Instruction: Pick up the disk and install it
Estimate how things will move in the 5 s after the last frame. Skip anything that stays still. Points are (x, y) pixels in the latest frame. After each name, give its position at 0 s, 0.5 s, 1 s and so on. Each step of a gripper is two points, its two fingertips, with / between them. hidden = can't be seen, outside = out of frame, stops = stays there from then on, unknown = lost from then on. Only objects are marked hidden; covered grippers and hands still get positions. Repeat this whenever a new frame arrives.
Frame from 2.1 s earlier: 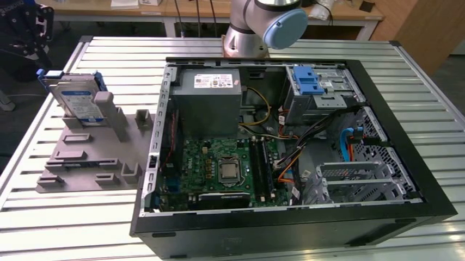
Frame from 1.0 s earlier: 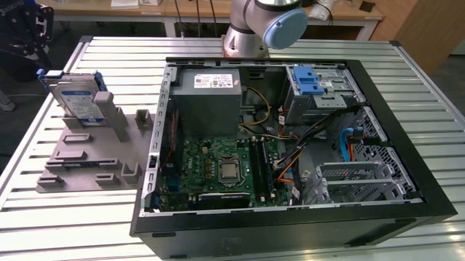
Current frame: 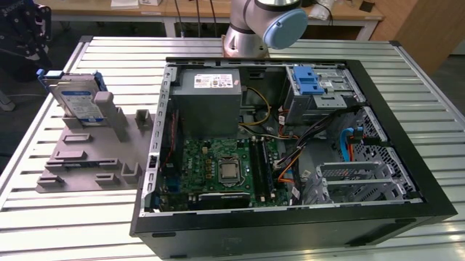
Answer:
gripper: (48, 68)/(48, 69) (48, 68)/(48, 69) (51, 66)/(46, 71) (53, 63)/(42, 73) (56, 61)/(39, 76) (58, 63)/(41, 78) (59, 64)/(43, 79) (60, 66)/(44, 81) stops

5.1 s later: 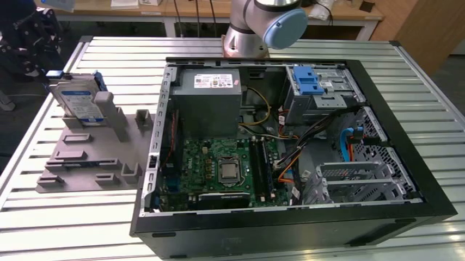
gripper: (61, 68)/(46, 83) (61, 69)/(47, 85) (62, 70)/(48, 85) (62, 70)/(48, 86) (62, 71)/(49, 87) (63, 72)/(50, 88) (63, 73)/(51, 89) (64, 75)/(52, 91) (64, 76)/(53, 91) stops

